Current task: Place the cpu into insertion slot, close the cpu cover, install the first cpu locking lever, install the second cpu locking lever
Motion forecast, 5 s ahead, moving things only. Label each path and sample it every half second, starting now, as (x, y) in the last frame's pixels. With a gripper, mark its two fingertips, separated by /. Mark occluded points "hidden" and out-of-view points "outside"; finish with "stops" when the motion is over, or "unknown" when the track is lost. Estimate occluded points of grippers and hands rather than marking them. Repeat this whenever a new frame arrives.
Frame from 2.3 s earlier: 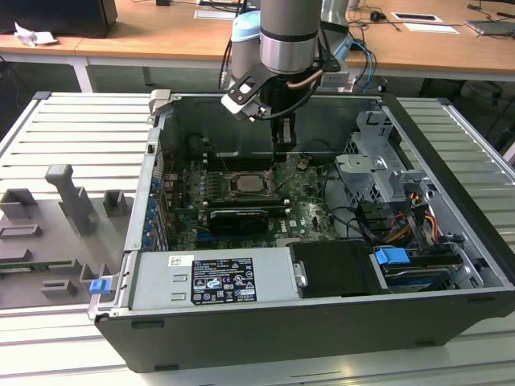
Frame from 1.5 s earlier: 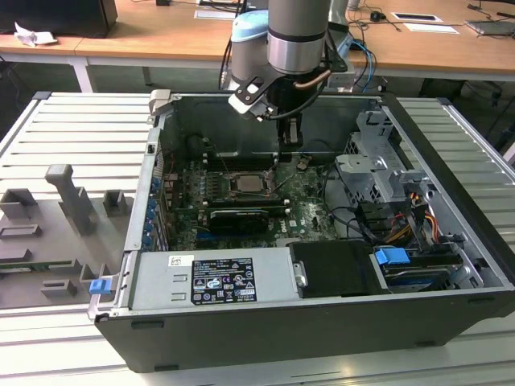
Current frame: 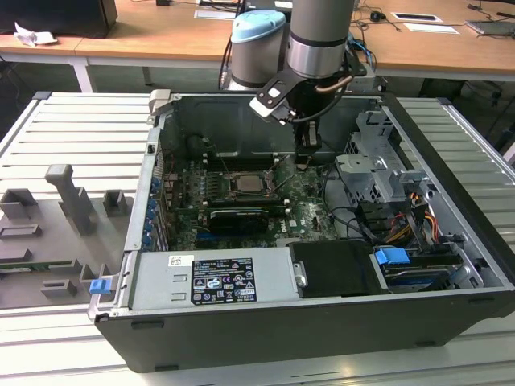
gripper: (302, 166)/(301, 166) (304, 167)/(304, 167) (303, 171)/(302, 171) (302, 172)/(301, 172) (301, 172)/(301, 172) (300, 172)/(299, 172) (299, 172)/(299, 172) (298, 172)/(298, 172) (297, 172)/(297, 172) (296, 172)/(296, 172) (292, 172)/(292, 172)

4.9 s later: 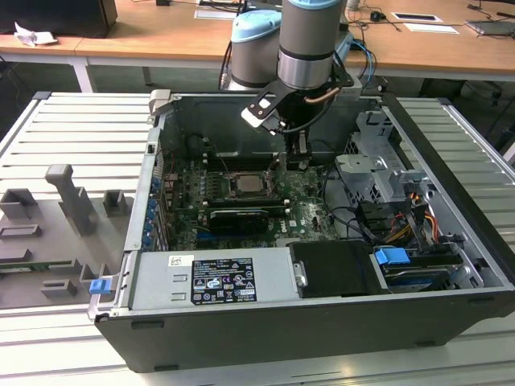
metal cpu socket cover: (276, 171) (275, 171) (271, 170) (266, 170) (260, 176) (255, 181) (251, 184) stops
gripper: (294, 172)/(294, 172) (290, 172)/(290, 172) (288, 172)/(288, 172) (278, 173)/(278, 173) (272, 174)/(272, 174) (265, 175)/(264, 175) (256, 176)/(256, 176) (254, 176)/(254, 176) (252, 176)/(252, 176) (253, 171)/(253, 170) (253, 166)/(253, 165)

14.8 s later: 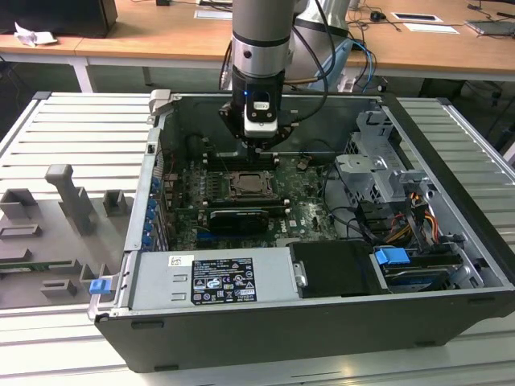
gripper: (253, 163)/(252, 163) (253, 163)/(252, 163) (252, 163)/(252, 163) (251, 163)/(251, 163) (249, 164)/(249, 163) (248, 164)/(248, 164) (246, 164)/(245, 164) (246, 164)/(246, 164) (245, 165)/(245, 165) (239, 165)/(238, 165) (234, 165)/(234, 165)

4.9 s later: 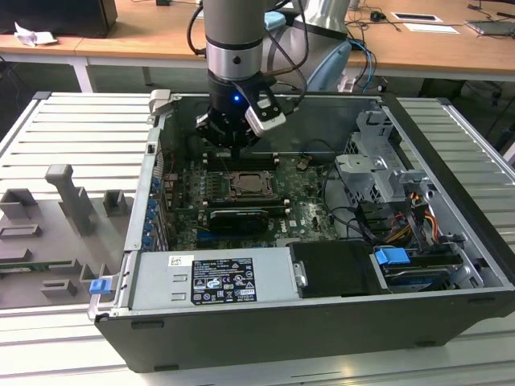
gripper: (235, 165)/(235, 165) (227, 165)/(227, 165) (219, 165)/(219, 165) (213, 164)/(212, 164) (209, 161)/(209, 161) (210, 157)/(209, 157) (214, 157)/(213, 157) (217, 157)/(216, 157) (218, 157)/(218, 157) (221, 157)/(221, 157) (223, 157)/(223, 157)

